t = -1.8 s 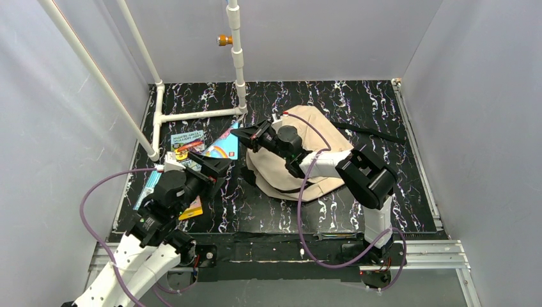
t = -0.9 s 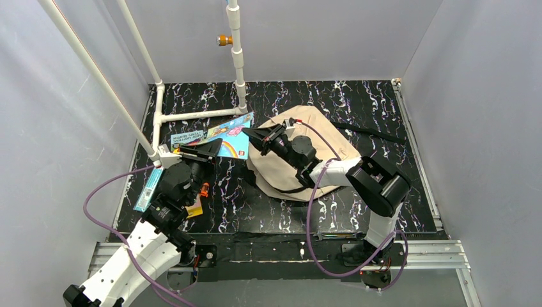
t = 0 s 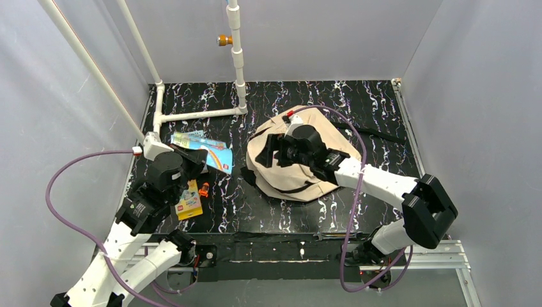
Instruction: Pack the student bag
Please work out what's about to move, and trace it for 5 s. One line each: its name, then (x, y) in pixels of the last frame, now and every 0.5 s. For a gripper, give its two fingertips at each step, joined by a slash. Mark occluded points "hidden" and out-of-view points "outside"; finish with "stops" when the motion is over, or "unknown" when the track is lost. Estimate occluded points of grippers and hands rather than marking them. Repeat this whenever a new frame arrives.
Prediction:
thin blue rainbow book: (203, 153) (194, 172) (201, 175) (224, 174) (261, 158) (266, 134) (269, 148) (273, 156) (275, 161) (278, 159) (289, 155)
robot's left gripper: (204, 150)/(204, 150) (196, 168)/(196, 168) (204, 175)/(204, 175) (231, 167)/(231, 167) (265, 154)/(265, 154) (269, 132)/(269, 132) (269, 150)/(269, 150) (267, 155)/(267, 155) (263, 167)/(263, 167) (266, 158)/(266, 158) (279, 154)/(282, 152)
robot's right gripper: (256, 158)/(274, 156) (264, 187)/(280, 168) (277, 164)/(277, 164) (284, 152)/(285, 152) (288, 141)/(288, 141) (287, 142)/(288, 142) (288, 140)/(289, 140) (290, 139)/(290, 139) (289, 140)/(289, 139) stops

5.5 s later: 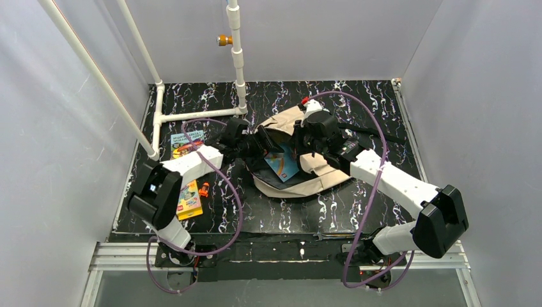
thick Treehouse paperback: (189, 153) (189, 153) (189, 153) (188, 153) (188, 150) (197, 137) (202, 121) (203, 122) (204, 122) (206, 124) (192, 140)
robot's left gripper: (269, 163)/(283, 152) (240, 166)/(258, 158) (205, 178)/(225, 173) (199, 186)/(215, 181) (195, 191)/(210, 186) (191, 191)/(205, 187) (194, 186)/(209, 174) (213, 165)/(221, 150) (207, 147)/(212, 132) (202, 144)/(203, 135) (201, 146)/(202, 144)
robot's right gripper: (289, 142)/(289, 142) (280, 152)/(284, 151) (240, 177)/(259, 167) (200, 165)/(219, 164) (195, 165)/(211, 168) (194, 163)/(196, 164) (211, 147)/(212, 149) (220, 133)/(220, 136) (223, 136)/(222, 139) (222, 140)/(222, 143) (231, 150)/(231, 156)

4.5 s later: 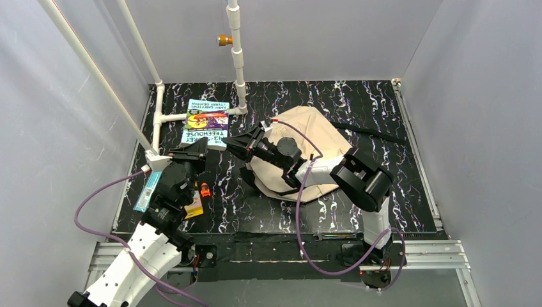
thick Treehouse paperback: (206, 124) (193, 140) (190, 153) (198, 169) (225, 171) (259, 164) (267, 152) (283, 148) (280, 153) hidden hidden
robot's left gripper: (203, 140)/(203, 139) (190, 155)/(191, 153) (180, 174)/(183, 172) (190, 183)/(193, 182) (221, 175)/(223, 173) (250, 171)/(251, 169) (261, 153)/(262, 151) (274, 149)/(278, 143) (240, 159)/(258, 147) (184, 174)/(207, 167) (158, 189)/(184, 180)
robot's right gripper: (223, 140)/(222, 143) (241, 160)/(254, 160) (260, 188)/(276, 172) (273, 172)/(276, 168) (283, 157)/(284, 156) (286, 143)/(287, 143) (283, 146)/(283, 146) (284, 145)/(284, 144) (278, 153)/(280, 152) (219, 192)/(236, 176) (196, 205)/(212, 190)

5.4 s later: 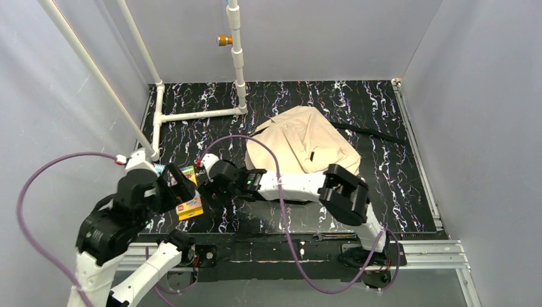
beige backpack: (300, 154) (298, 155) (297, 156) (287, 159) (279, 163) stops
robot's left gripper: (168, 193)/(194, 183) (231, 171)/(252, 164) (257, 164)/(265, 160) (255, 178)/(255, 178) (254, 184)/(255, 183) (252, 188)/(259, 185) (250, 193)/(258, 188) (245, 195)/(256, 191) (266, 161)/(274, 159) (297, 158)/(302, 156) (305, 154)/(310, 152)
robot's right gripper: (208, 202)/(224, 185) (264, 164)/(285, 153) (322, 161)/(344, 164) (303, 162)/(317, 163) (293, 172)/(313, 166) (294, 187)/(308, 181) (303, 184)/(306, 182) (308, 181)/(308, 181) (313, 182)/(313, 182) (307, 184)/(308, 184) (283, 210)/(283, 210)

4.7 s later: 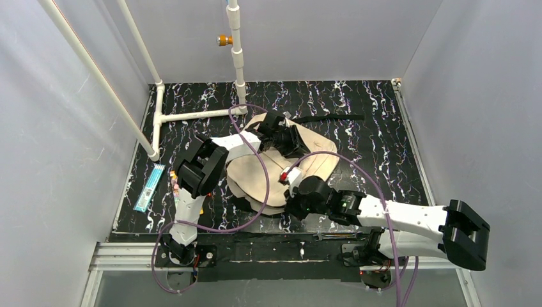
robot's left gripper: (305, 154)/(310, 152) (296, 150)/(309, 147) (248, 171)/(257, 174) (237, 195)/(252, 191) (248, 173)/(249, 173) (253, 170)/(254, 170) (250, 174)/(252, 174) (251, 166)/(252, 166) (232, 174)/(244, 172) (218, 179)/(228, 177) (236, 191)/(243, 187)
robot's right gripper: (285, 208)/(285, 208) (277, 204)/(277, 204) (282, 193)/(282, 193) (279, 198)/(289, 188) (265, 229)/(269, 215) (250, 213)/(258, 195) (241, 208)/(249, 191) (239, 202)/(248, 185) (237, 213)/(241, 204) (247, 220)/(254, 207) (252, 194)/(261, 182)

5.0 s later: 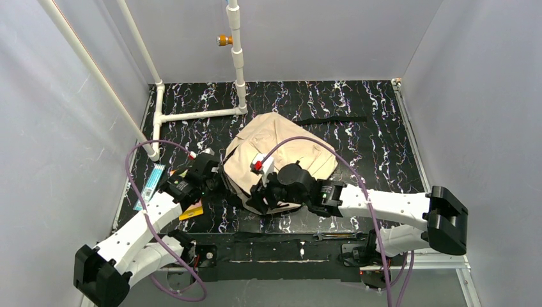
robot's left gripper: (231, 193)/(235, 191) (242, 192)/(248, 190) (245, 193)/(245, 193) (240, 202)/(240, 202) (239, 203)/(239, 203) (240, 203)/(240, 203) (232, 208)/(232, 208) (227, 203)/(242, 198) (277, 185)/(291, 189) (277, 191)/(286, 193) (284, 194)/(284, 194)
robot's right gripper: (246, 202)/(255, 189) (256, 193)/(265, 183) (254, 191)/(266, 183) (264, 182)/(275, 177) (247, 184)/(258, 175) (237, 191)/(239, 190) (241, 184)/(243, 183) (252, 177)/(269, 167) (310, 182)/(329, 187) (301, 191)/(318, 197) (295, 187)/(312, 195)

